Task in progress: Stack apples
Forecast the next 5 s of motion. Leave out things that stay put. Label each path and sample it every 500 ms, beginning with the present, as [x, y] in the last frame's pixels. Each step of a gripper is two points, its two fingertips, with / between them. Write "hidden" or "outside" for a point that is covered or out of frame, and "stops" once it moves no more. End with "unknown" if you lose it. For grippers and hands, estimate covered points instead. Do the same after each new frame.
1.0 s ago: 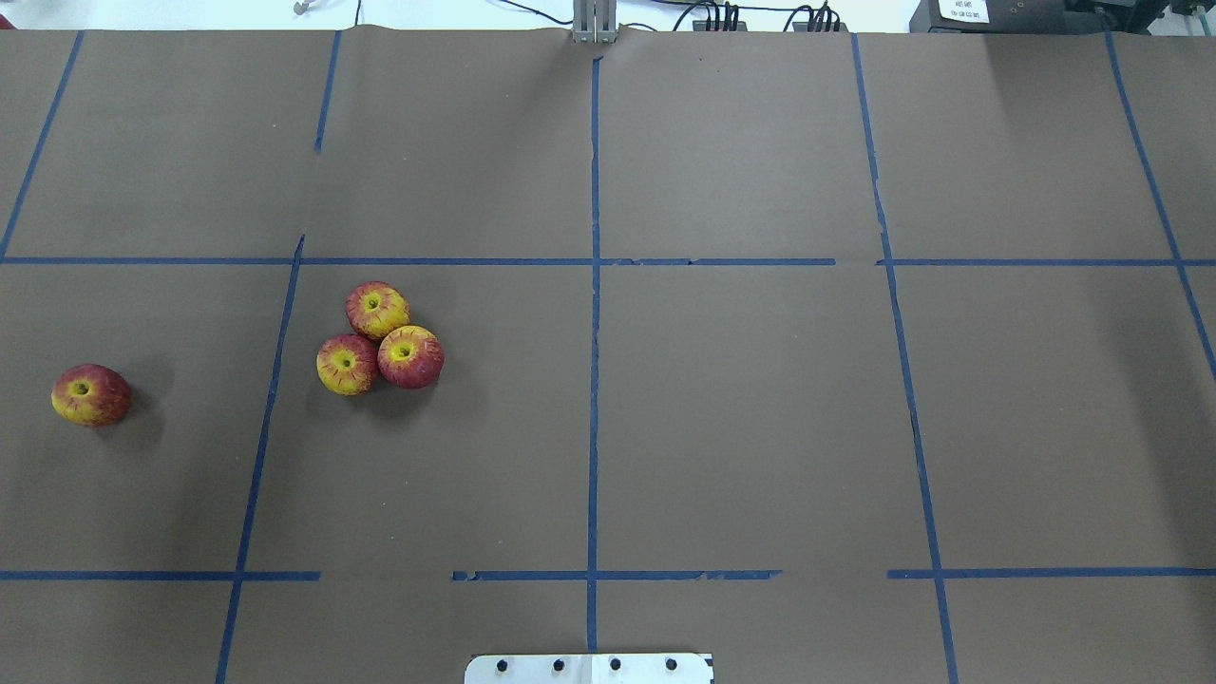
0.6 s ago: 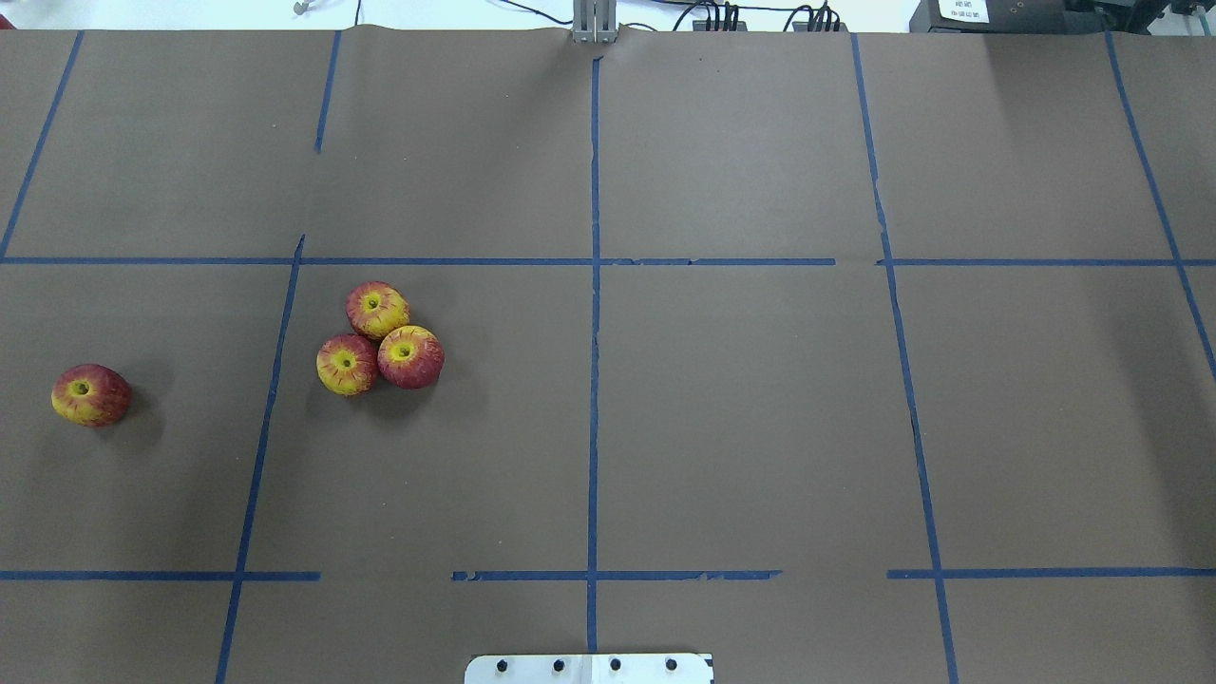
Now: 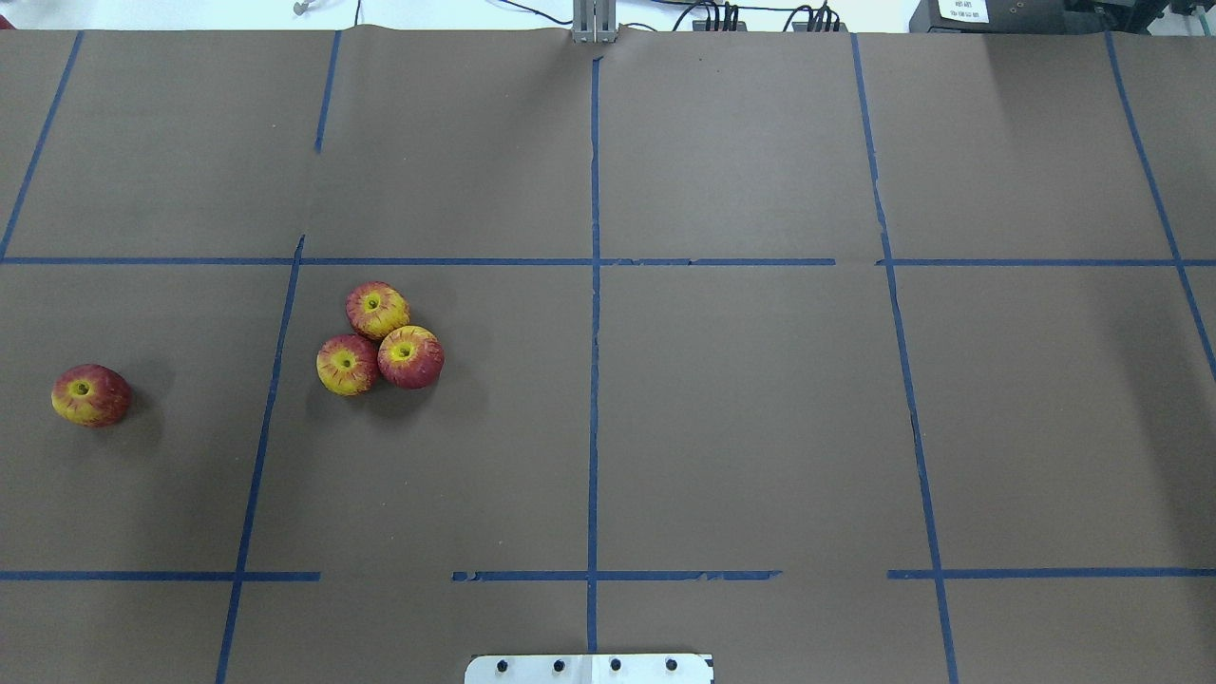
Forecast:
red-yellow apple: [89, 395] [89, 395] [89, 395] [89, 395] [89, 395] [89, 395] [108, 388] [213, 321] [291, 316] [354, 321] [358, 321]
robot's left gripper: outside outside/[3, 280] outside/[73, 332] [26, 383]/[101, 383] [47, 394]/[119, 397] [62, 404]/[130, 407] [85, 398]/[138, 402] [187, 334]/[243, 336] [313, 327]/[370, 327] [334, 339]/[390, 339] [337, 335]/[392, 336]

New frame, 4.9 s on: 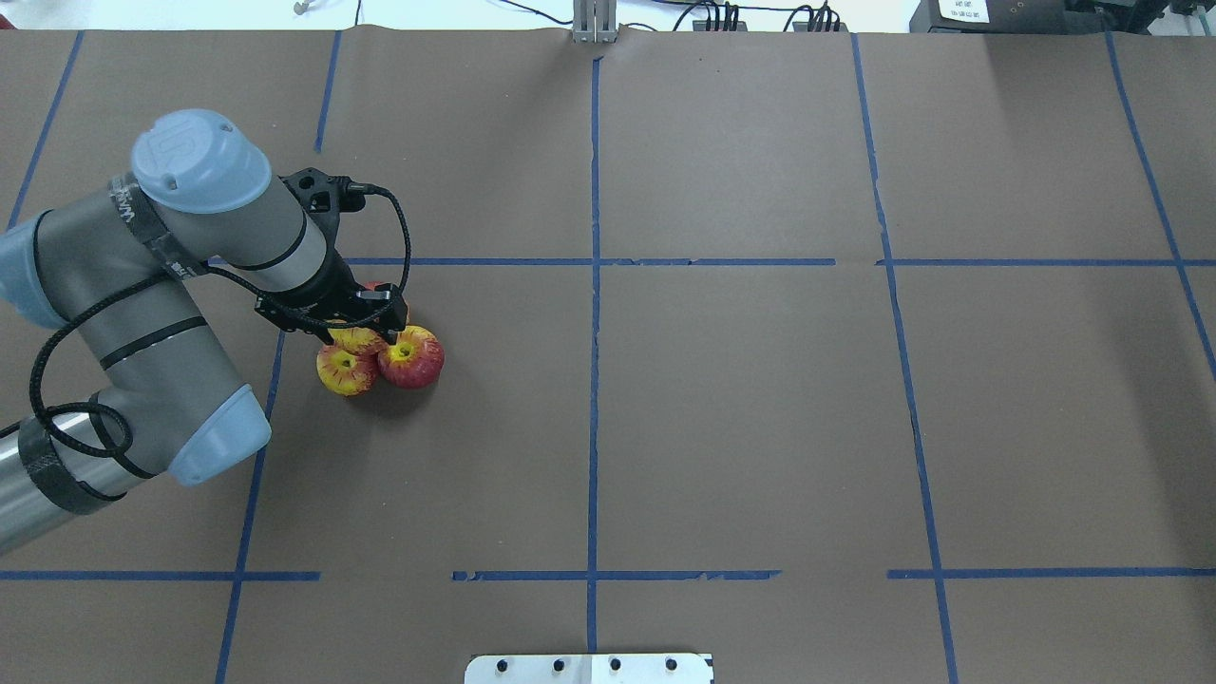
robot's left gripper: [336, 336]/[391, 337] [339, 335]/[393, 336] [334, 336]/[396, 337] [322, 332]/[394, 333] [218, 270]/[299, 275] outside/[33, 271] outside outside outside outside outside

